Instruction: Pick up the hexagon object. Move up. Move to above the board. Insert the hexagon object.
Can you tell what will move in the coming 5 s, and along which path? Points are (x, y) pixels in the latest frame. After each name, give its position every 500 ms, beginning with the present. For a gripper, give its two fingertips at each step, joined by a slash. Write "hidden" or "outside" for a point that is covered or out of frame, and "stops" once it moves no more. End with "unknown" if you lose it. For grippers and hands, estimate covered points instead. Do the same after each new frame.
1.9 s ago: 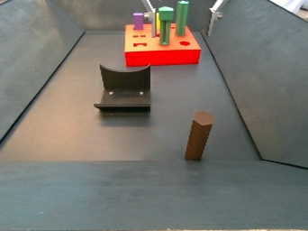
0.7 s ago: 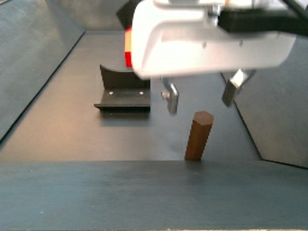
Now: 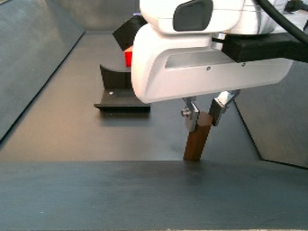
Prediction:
brown hexagonal peg: (198, 136) (195, 136) (197, 136) (210, 117) (222, 99) (250, 67) (270, 28) (246, 7) (214, 1) hidden hidden
gripper: (191, 127)/(212, 122) (188, 125)/(209, 121) (190, 123)/(211, 119) (193, 102)/(217, 98) (216, 78)/(243, 75) (245, 38)/(277, 36) outside outside outside outside outside

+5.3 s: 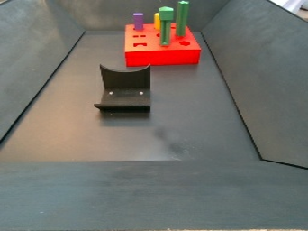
brown hexagonal peg: hidden hidden (188, 2) (186, 11) (184, 23) (185, 26) (185, 26) (186, 26) (189, 26) (190, 26) (185, 29)
gripper: outside outside outside outside (178, 8)/(191, 8) (180, 13)/(192, 13) (179, 13)/(192, 13) (180, 13)/(192, 13) (186, 12)/(198, 13) (184, 12)/(197, 13) (177, 15)/(190, 16)

